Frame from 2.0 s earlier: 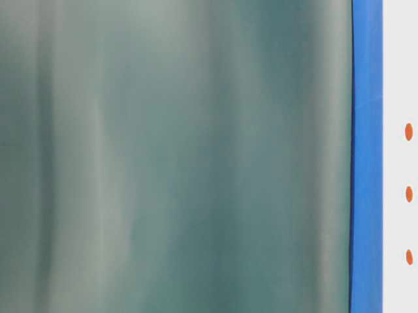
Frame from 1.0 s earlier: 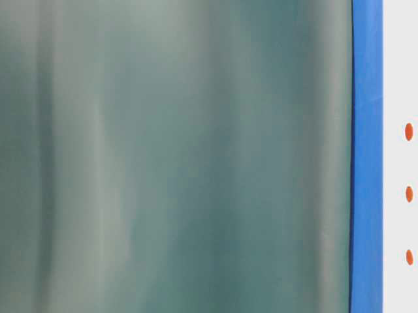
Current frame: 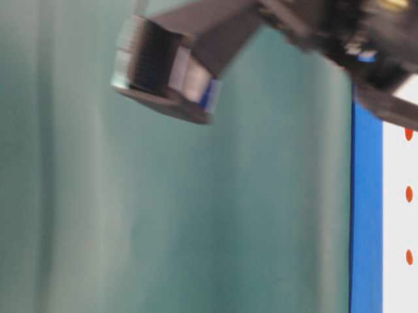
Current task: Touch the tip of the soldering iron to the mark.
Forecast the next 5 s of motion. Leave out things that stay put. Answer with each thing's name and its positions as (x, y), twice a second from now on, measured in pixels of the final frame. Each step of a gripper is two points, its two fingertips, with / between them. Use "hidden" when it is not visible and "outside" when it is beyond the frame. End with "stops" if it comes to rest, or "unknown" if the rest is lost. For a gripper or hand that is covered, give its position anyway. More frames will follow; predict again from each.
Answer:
red-handled soldering iron: hidden hidden hidden hidden hidden hidden (334, 152) (298, 147) (289, 135) (301, 107) (308, 96)
black robot gripper: outside outside outside outside outside outside (353, 117)/(342, 125) (313, 122)/(307, 127) (301, 114)/(296, 117) (310, 85)/(305, 89) (315, 73)/(310, 78)

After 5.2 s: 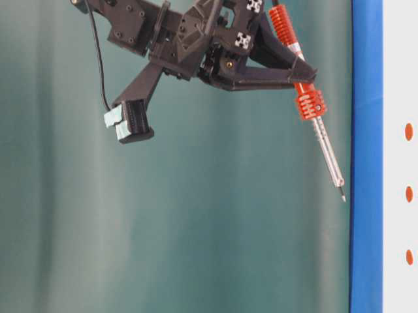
red-handled soldering iron: (308, 98) (333, 128) (355, 152) (364, 151) (373, 150) (376, 149) (376, 149) (376, 149) (345, 152) (304, 147) (300, 124)
black robot gripper: (315, 75)/(310, 80) (341, 105)/(335, 109) (363, 129)/(357, 132) (372, 127)/(366, 130) (382, 126)/(376, 128) (386, 125)/(379, 128) (385, 125)/(378, 127) (385, 125)/(378, 127) (355, 129)/(349, 132) (314, 124)/(308, 127) (310, 101)/(304, 104)

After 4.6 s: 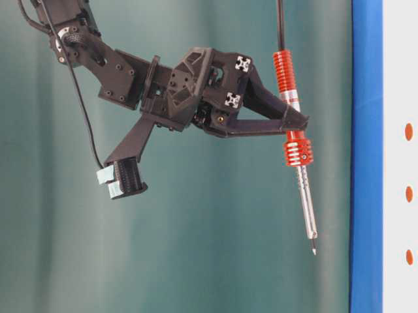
red-handled soldering iron: (297, 145) (301, 120) (304, 97) (304, 89) (333, 88) (360, 89) (371, 90) (374, 91) (374, 91) (355, 92) (289, 94)
black robot gripper: (308, 122)/(302, 125) (311, 96)/(305, 100) (313, 73)/(307, 78) (314, 65)/(308, 69) (341, 64)/(336, 68) (368, 64)/(362, 68) (380, 65)/(374, 69) (383, 65)/(377, 69) (383, 65)/(377, 69) (364, 67)/(358, 71) (298, 70)/(293, 74)

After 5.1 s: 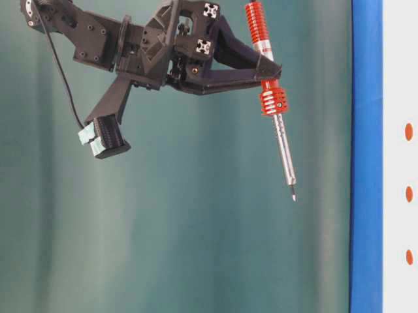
red-handled soldering iron: (272, 95) (275, 64) (275, 41) (291, 23) (333, 20) (365, 26) (371, 24) (373, 23) (374, 23) (374, 23) (360, 27)
black robot gripper: (281, 71)/(276, 75) (284, 39)/(279, 44) (284, 16)/(279, 21) (298, 1)/(293, 4) (338, 1)/(333, 3) (372, 1)/(366, 6) (379, 0)/(372, 4) (381, 0)/(374, 3) (382, 0)/(376, 3) (382, 0)/(376, 3) (368, 2)/(362, 6)

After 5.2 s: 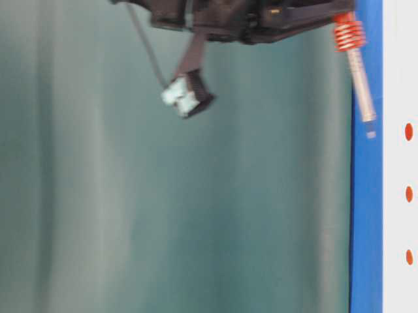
red-handled soldering iron: (347, 29) (269, 31) (272, 28) (295, 1) (312, 6) (341, 65) (363, 174) (385, 186) hidden hidden hidden
black robot gripper: (355, 4)/(349, 9) (278, 6)/(273, 11) (283, 1)/(277, 7) outside outside (363, 32)/(350, 35) (392, 131)/(377, 137) (414, 143)/(398, 149) outside outside outside

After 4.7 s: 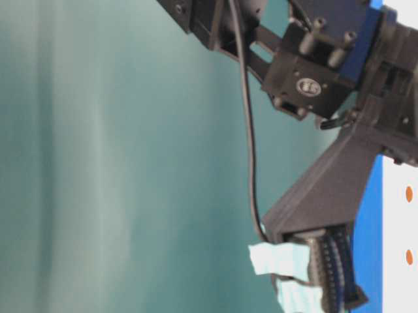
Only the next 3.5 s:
black robot gripper: outside outside outside (394, 132)/(343, 143) (316, 164)/(304, 162) (239, 84)/(229, 85) outside outside

